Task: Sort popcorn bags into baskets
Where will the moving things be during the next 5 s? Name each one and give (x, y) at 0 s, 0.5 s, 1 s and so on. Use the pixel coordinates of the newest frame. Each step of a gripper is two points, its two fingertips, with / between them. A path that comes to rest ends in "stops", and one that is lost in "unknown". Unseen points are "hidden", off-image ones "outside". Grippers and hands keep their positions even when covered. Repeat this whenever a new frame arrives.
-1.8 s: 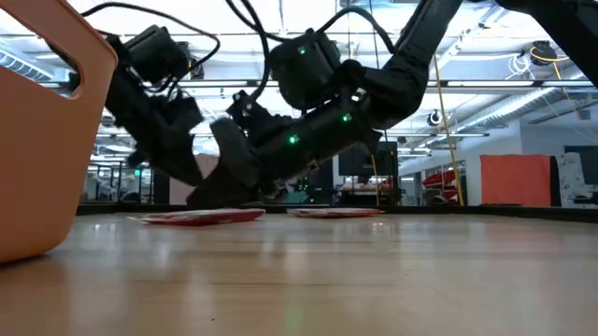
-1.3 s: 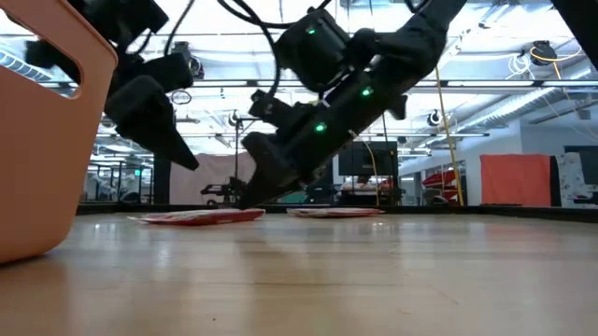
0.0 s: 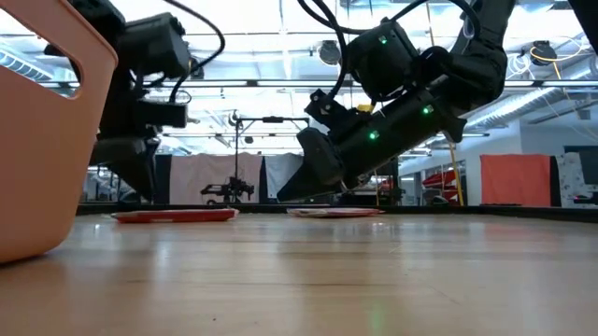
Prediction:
red popcorn bag: (174, 216) (174, 216) (174, 214) (178, 191) (173, 154) (186, 130) (198, 133) (205, 142) (206, 148) (194, 134) (167, 65)
robot's left gripper: (156, 193)/(153, 198) (178, 199)/(172, 215) (178, 217)/(177, 220) (184, 181)/(184, 181) (165, 115)/(165, 115) (179, 87)/(179, 87) (193, 91)/(186, 89) (211, 116)/(199, 120) (212, 133)/(208, 133) (198, 122)/(195, 122) (166, 59)/(163, 58)
robot's right gripper: (280, 191)/(286, 191) (279, 190)/(285, 190) (278, 190)/(283, 191) (274, 186)/(279, 186) (248, 128)/(261, 123) (220, 111)/(230, 109) (226, 112)/(227, 112) (234, 122)/(235, 123) (235, 129)/(236, 129) (229, 111)/(237, 115) (257, 68)/(267, 82)

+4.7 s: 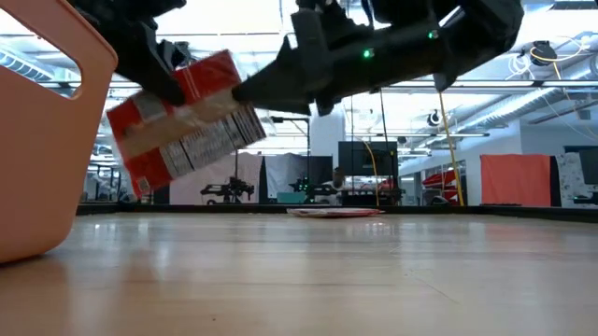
red popcorn bag: (185, 123) (154, 26) (30, 8) hidden hidden hidden hidden hidden hidden hidden hidden
robot's left gripper: (185, 103)/(183, 102) (147, 10)/(144, 7) outside outside outside outside outside outside outside (192, 12)/(187, 10) (211, 55)/(211, 54)
robot's right gripper: (233, 88)/(245, 97) (278, 72)/(287, 87) (288, 73)/(296, 87) (293, 81)/(300, 94) (293, 80)/(300, 94) (293, 80)/(300, 94) (293, 78)/(300, 93) (293, 78)/(300, 93) (302, 99)/(308, 111) (301, 110)/(308, 116) (297, 119)/(307, 125)

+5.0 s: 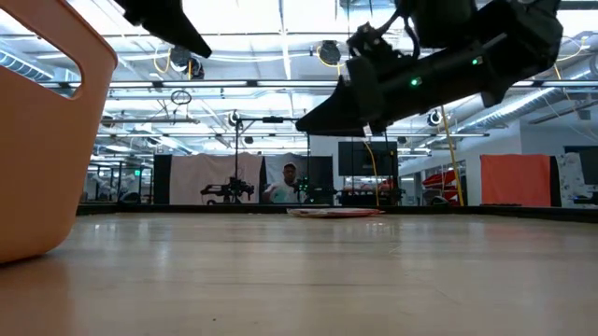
red popcorn bag: (335, 213) (335, 213) (335, 213) (335, 213) (335, 212) (324, 213) (296, 209) (297, 168) (298, 166) (299, 163) (304, 161)
robot's left gripper: (211, 55)/(211, 54) (211, 74)/(211, 73) (209, 95)/(209, 94) (209, 95)/(209, 94) (211, 92)/(211, 91) (210, 94)/(210, 93) (212, 114)/(211, 114) (239, 138)/(234, 143) (245, 142)/(239, 147) (251, 143)/(255, 148) (264, 156)/(267, 161)
robot's right gripper: (297, 119)/(307, 125) (311, 155)/(324, 157) (324, 178)/(333, 174) (324, 201)/(334, 196) (325, 218)/(330, 213) (309, 218)/(309, 218) (308, 181)/(308, 181) (314, 92)/(314, 92) (309, 85)/(309, 85) (308, 89)/(308, 89) (308, 90)/(308, 90)

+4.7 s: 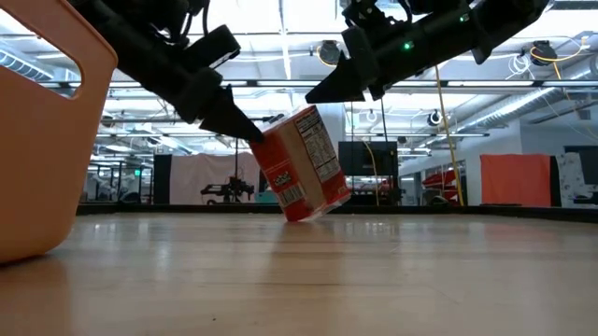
red popcorn bag: (299, 162) (308, 160) (304, 161) (304, 162) (293, 144) (273, 147) (262, 155) (264, 159) (263, 157) (261, 153) (256, 145)
robot's left gripper: (260, 136)/(263, 139) (272, 168)/(273, 170) (284, 153)/(288, 154) (285, 153)/(286, 153) (272, 129)/(272, 130) (259, 96)/(257, 94) (243, 125)/(241, 124) (223, 152)/(221, 154) (222, 137)/(220, 134) (232, 127)/(228, 121) (233, 142)/(230, 139)
robot's right gripper: (308, 90)/(308, 90) (308, 89)/(308, 89) (308, 89)/(308, 89) (308, 90)/(308, 90) (315, 80)/(319, 83) (292, 121)/(295, 123) (289, 135)/(289, 135) (289, 137)/(289, 137) (288, 135)/(288, 135) (285, 129)/(285, 129) (281, 118)/(281, 118)

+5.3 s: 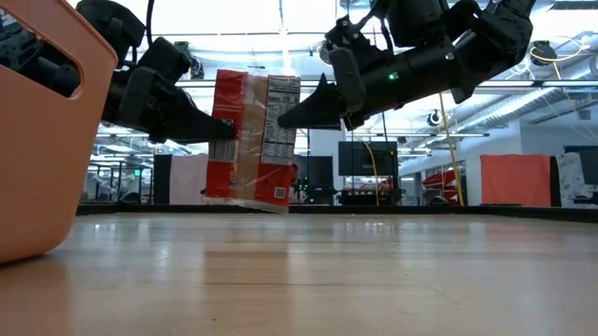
red popcorn bag: (253, 140) (248, 114) (218, 60) (146, 11) (75, 2) hidden hidden hidden hidden hidden hidden
robot's left gripper: (237, 132)/(236, 132) (233, 107)/(232, 106) (205, 53)/(203, 51) outside outside outside outside outside outside outside outside
robot's right gripper: (279, 114)/(279, 114) (282, 103)/(286, 106) (298, 87)/(306, 94) (316, 93)/(324, 106) (337, 46)/(343, 66) (340, 46)/(346, 69) (343, 51)/(349, 73) (361, 48)/(364, 73) (366, 41)/(368, 67) (366, 41)/(367, 67) (372, 56)/(374, 80)

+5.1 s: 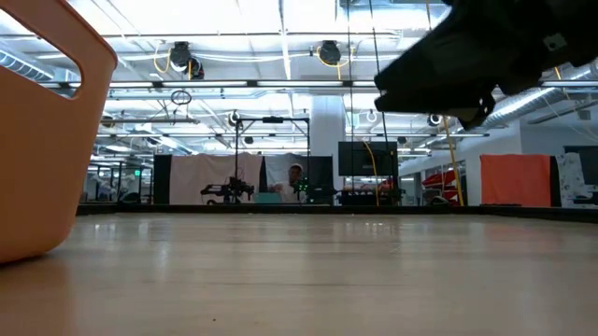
robot's right gripper: (376, 65)/(378, 88) (381, 78)/(384, 99) (381, 76)/(384, 98) (379, 72)/(382, 94) (378, 70)/(381, 91) (378, 71)/(381, 92) (374, 74)/(378, 94) (365, 80)/(371, 99) (362, 84)/(368, 101) stops

